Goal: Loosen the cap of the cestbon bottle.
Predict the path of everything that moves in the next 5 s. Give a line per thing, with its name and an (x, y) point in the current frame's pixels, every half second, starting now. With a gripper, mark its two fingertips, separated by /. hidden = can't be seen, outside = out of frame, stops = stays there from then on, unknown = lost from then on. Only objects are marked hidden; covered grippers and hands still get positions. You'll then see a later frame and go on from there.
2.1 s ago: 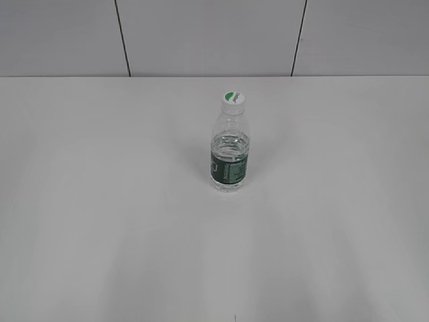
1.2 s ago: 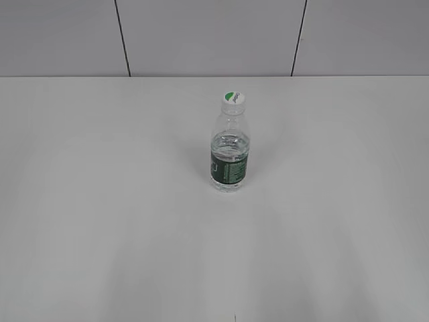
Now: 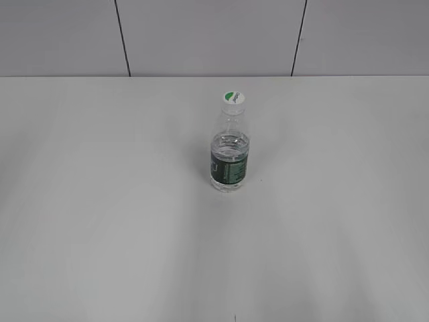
robot's left gripper: outside outside outside (27, 12)/(47, 15) (46, 63)/(65, 67) (69, 101)/(86, 108) (124, 141)/(130, 157) (141, 145)/(146, 160) (175, 143)/(189, 165) (194, 152)/(207, 174) (204, 150)/(219, 172)

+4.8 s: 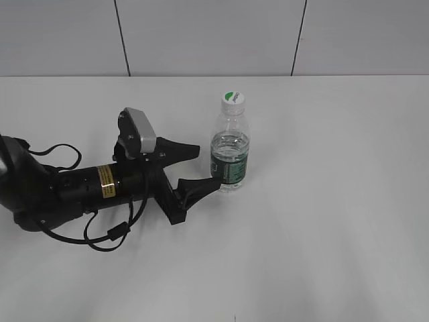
clear water bottle with green label: (230, 144) (230, 144) (230, 144) (230, 144) (231, 144) (231, 144) (227, 147) (219, 152) (211, 157) (201, 166) (197, 162)
white and green bottle cap: (233, 102) (233, 102) (233, 102) (233, 102) (234, 102) (235, 102) (231, 105) (225, 110) (218, 116) (206, 124) (199, 119)
robot's left gripper: (203, 156)/(217, 178) (212, 149)/(226, 169) (220, 152)/(234, 172) (219, 156)/(233, 176) (237, 156)/(250, 175) (239, 152)/(253, 171) (241, 152)/(251, 167) (234, 150)/(244, 166) (227, 164)/(229, 186) (214, 180)/(220, 200) (211, 172)/(218, 189)

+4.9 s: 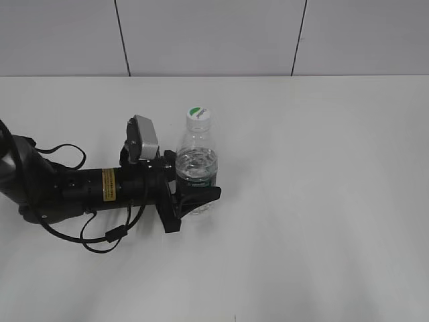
white and green bottle cap: (198, 118) (199, 122) (200, 127) (201, 128) (199, 124) stops
robot's left gripper: (211, 172)/(218, 190) (212, 174)/(219, 192) (214, 180)/(220, 200) (214, 180)/(220, 200) (213, 176)/(219, 195) (212, 174)/(219, 192) stops
robot's right gripper: outside outside outside outside outside outside (366, 79)/(402, 66) (272, 81)/(305, 64) (217, 100)/(257, 96) (188, 113)/(230, 109) (178, 128)/(218, 120)

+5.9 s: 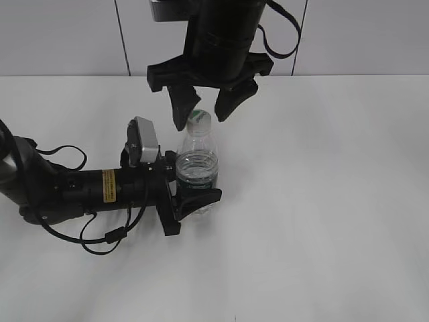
robot's right gripper: (181, 124)/(215, 115) (184, 125)/(212, 117) (188, 126)/(207, 120) (186, 130)/(198, 118) (188, 132)/(193, 117) (195, 132)/(191, 115) (197, 131)/(191, 114) (184, 124)/(192, 90) (171, 109)/(208, 96) (170, 110)/(211, 101) (172, 114)/(213, 106)

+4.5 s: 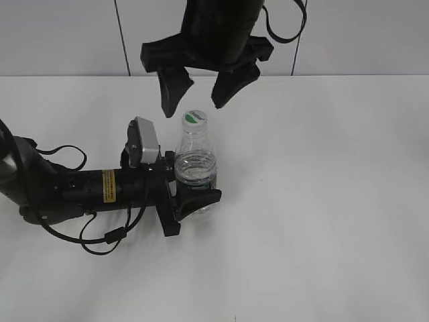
robot's right gripper: (171, 109)/(212, 101) (171, 113)/(213, 105) (173, 123)/(213, 114) (174, 128)/(213, 118) (185, 126)/(204, 120) (187, 129)/(201, 117) (189, 132)/(195, 116) (194, 132)/(190, 115) (195, 132)/(189, 115) (192, 139)/(192, 109) (188, 117)/(214, 93)

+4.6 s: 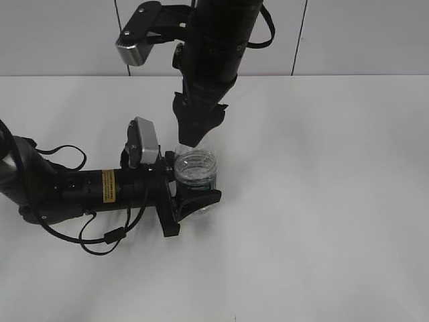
white and green bottle cap: hidden (194, 119) (194, 119) (194, 119) (195, 120) (196, 120) (196, 120) (196, 120) hidden hidden (190, 105)
robot's right gripper: (190, 139)/(194, 109) (187, 111)/(216, 90) (174, 100)/(214, 88) (174, 119)/(212, 107) (178, 128)/(215, 114) (185, 126)/(211, 116) (187, 127)/(203, 117) (191, 130)/(198, 115) (193, 131)/(193, 114) (194, 132)/(189, 115) (191, 118)/(185, 100)

